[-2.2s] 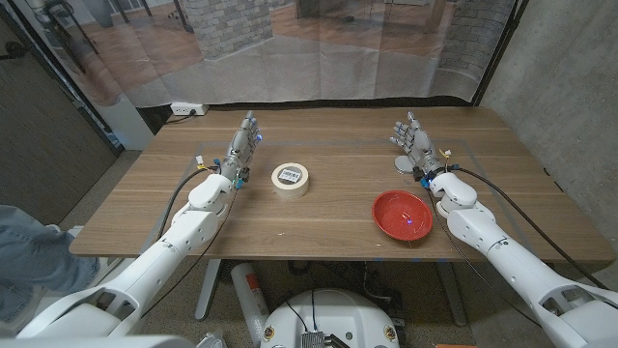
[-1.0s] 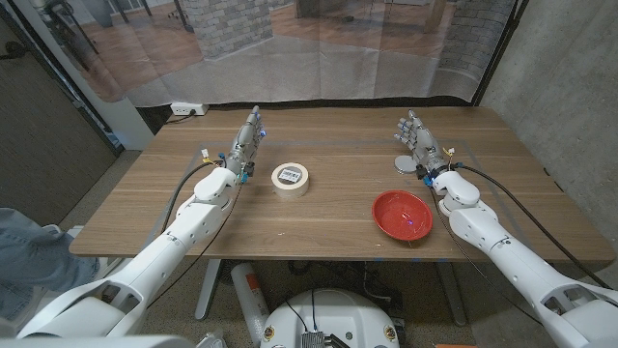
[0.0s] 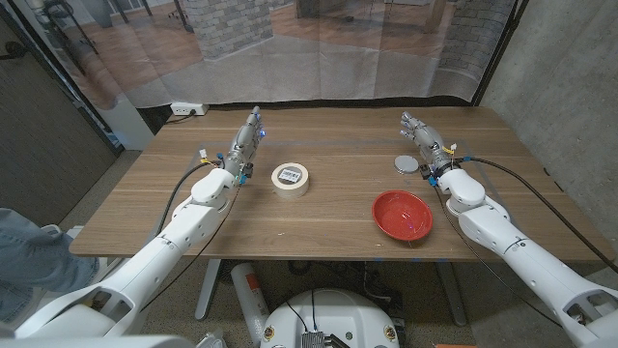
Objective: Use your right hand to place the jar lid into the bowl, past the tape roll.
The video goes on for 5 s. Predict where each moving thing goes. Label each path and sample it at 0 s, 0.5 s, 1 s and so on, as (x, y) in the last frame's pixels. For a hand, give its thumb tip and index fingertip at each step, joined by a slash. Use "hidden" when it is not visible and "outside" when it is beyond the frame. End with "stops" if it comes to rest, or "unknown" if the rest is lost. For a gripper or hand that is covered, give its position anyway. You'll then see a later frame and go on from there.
right robot hand: (408, 119)/(404, 112) (408, 120)/(404, 114) (408, 121)/(404, 115) (405, 120)/(405, 116) (400, 120)/(407, 115) (399, 122)/(406, 115) (398, 123)/(406, 115) (396, 126)/(405, 116) (394, 130)/(403, 117) (392, 133)/(403, 118) (392, 135)/(403, 119)

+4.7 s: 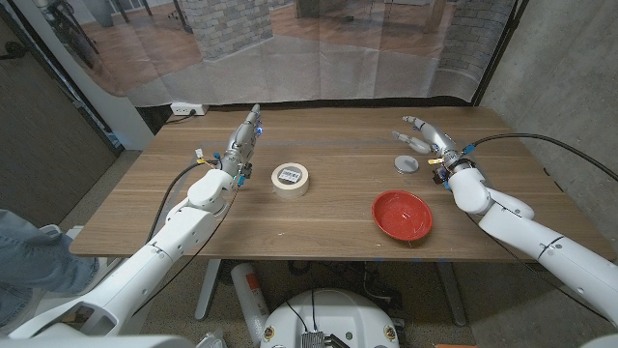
right robot hand: (392, 133)/(403, 118) (392, 136)/(403, 119) (391, 139)/(402, 120) (390, 142)/(401, 121) (390, 144)/(400, 122) (391, 147)/(399, 124) (391, 150)/(398, 126) (392, 153)/(398, 128) (394, 156)/(399, 130) (395, 158)/(401, 133) (396, 161)/(402, 135)

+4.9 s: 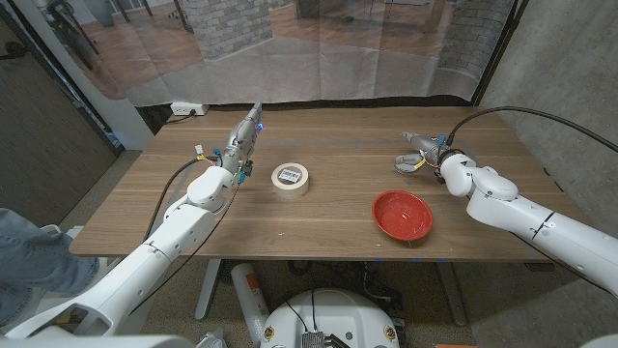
right robot hand: (396, 160)/(402, 134) (396, 163)/(401, 137) (396, 166)/(401, 139) (396, 168)/(401, 141) (397, 169)/(402, 143) (397, 171)/(402, 145) (397, 172)/(403, 147) (397, 174)/(404, 149) stops

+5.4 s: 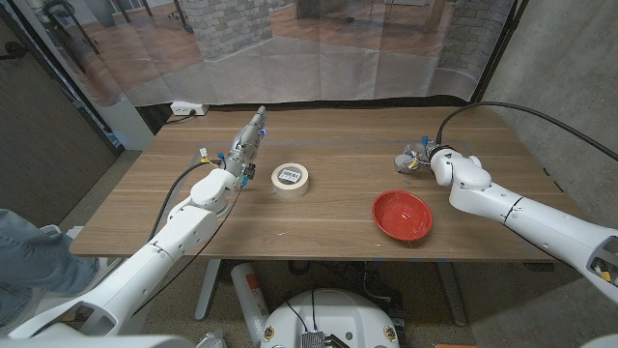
gray jar lid: (407, 162) (407, 162) (406, 161) (406, 158) (406, 154) stops
right robot hand: (398, 171)/(406, 153) (398, 171)/(406, 153) (397, 169)/(405, 151) (397, 167)/(405, 148) (398, 163)/(404, 145) stops

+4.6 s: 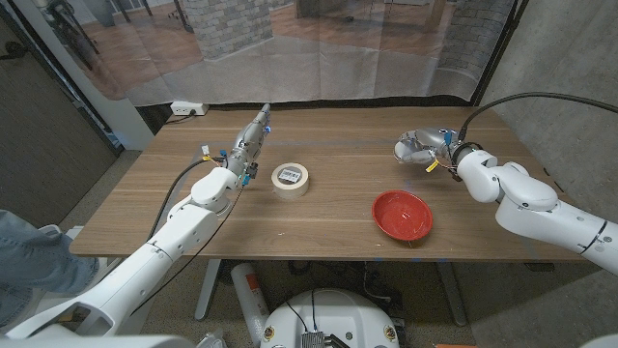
gray jar lid: (408, 150) (409, 151) (410, 152) (411, 154) (411, 156) (411, 159) (411, 162) (410, 165) (408, 169) (408, 175) (407, 180)
left robot hand: (263, 110)/(267, 103) (265, 110)/(269, 103) (266, 110)/(271, 103) (267, 109)/(272, 102) (269, 108)/(273, 101) (270, 107)/(275, 100) (270, 106)/(275, 99) (271, 105)/(276, 99) (272, 104)/(277, 98) (275, 104)/(281, 98) (277, 104)/(283, 99)
right robot hand: (399, 160)/(403, 139) (401, 161)/(404, 140) (402, 164)/(405, 141) (403, 165)/(406, 142) (403, 168)/(406, 145) (404, 170)/(406, 147) (403, 174)/(405, 149) (402, 177)/(404, 152) (401, 182)/(402, 157) (401, 188)/(401, 162) (399, 193)/(399, 167)

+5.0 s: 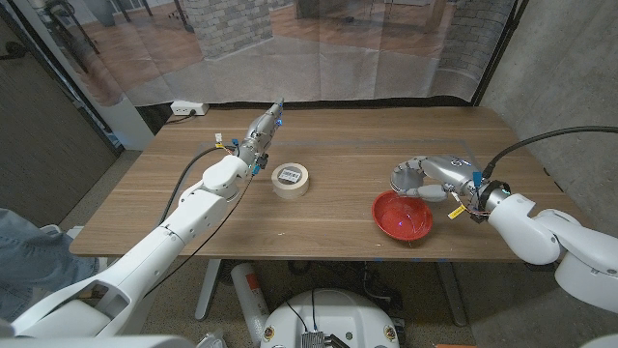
gray jar lid: (407, 180) (403, 185) (401, 188) (399, 192) (403, 199) (403, 203) (402, 208) (398, 219) stops
right robot hand: (399, 193)/(399, 167) (396, 197)/(396, 171) (393, 201)/(392, 174) (393, 204)/(388, 178) (393, 210)/(391, 187) (394, 213)/(391, 190) (395, 216)/(390, 193) (395, 217)/(388, 192) (394, 216)/(388, 190) (393, 211)/(389, 186) (393, 209)/(389, 184)

